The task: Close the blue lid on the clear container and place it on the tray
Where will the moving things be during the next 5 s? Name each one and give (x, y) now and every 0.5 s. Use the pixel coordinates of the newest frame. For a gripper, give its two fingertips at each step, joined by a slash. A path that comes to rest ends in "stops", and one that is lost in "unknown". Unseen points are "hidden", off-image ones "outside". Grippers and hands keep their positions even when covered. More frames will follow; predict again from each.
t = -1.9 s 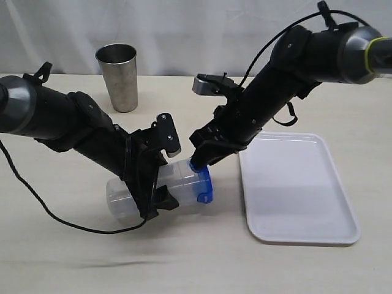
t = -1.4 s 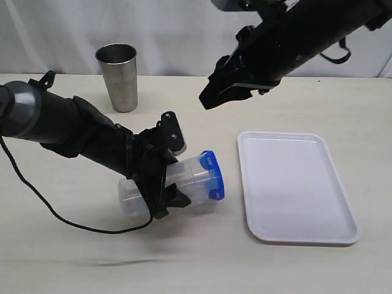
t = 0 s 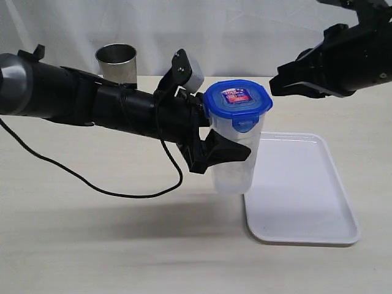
clear container with blue lid: (236, 135) (250, 123) (294, 121) (307, 111) (324, 89) (324, 93) (291, 98) (301, 117) (325, 139) (327, 141) (326, 133)
robot's left gripper: (237, 121)/(250, 151) (250, 109)/(265, 140) (295, 111)/(310, 146) (313, 96)/(299, 133) (341, 73)/(313, 102) (348, 77)/(317, 104) (287, 84)/(301, 119) (275, 82)/(307, 98) (338, 113)/(358, 144) (322, 142)/(333, 176) (331, 114)/(344, 145)
robot's right gripper: (272, 89)/(275, 89) (307, 35)/(309, 34) (338, 3)/(341, 3) (339, 4)/(342, 3) (339, 4)/(342, 3) (339, 4)/(342, 3) (340, 6)/(343, 5) (340, 7)/(343, 6) (338, 14)/(341, 14) stops

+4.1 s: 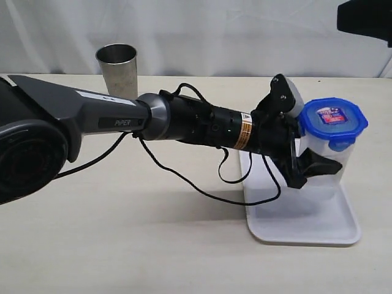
clear container with blue lid: (328, 147) (327, 139) (325, 132) (324, 135) stops
robot's left gripper: (329, 135)/(345, 167) (322, 125)/(334, 159) (326, 120)/(340, 150) (324, 125)/(336, 155) (317, 120)/(336, 159) (291, 114)/(308, 145) (292, 125)/(292, 125) (267, 65)/(267, 65) (165, 53)/(165, 53) (114, 86)/(114, 86) (116, 51)/(116, 51)
robot's right gripper: (338, 18)/(340, 17) (338, 15)/(341, 14) (338, 15)/(341, 14) (338, 15)/(341, 14) (338, 15)/(341, 14) (338, 15)/(341, 14) (335, 27)/(337, 27) (335, 27)/(337, 27) (335, 27)/(337, 27) (331, 41)/(333, 40) (328, 49)/(331, 48)

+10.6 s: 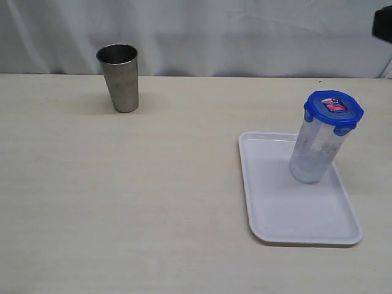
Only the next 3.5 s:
robot's right gripper: (370, 26)/(373, 25) outside outside outside outside outside stops

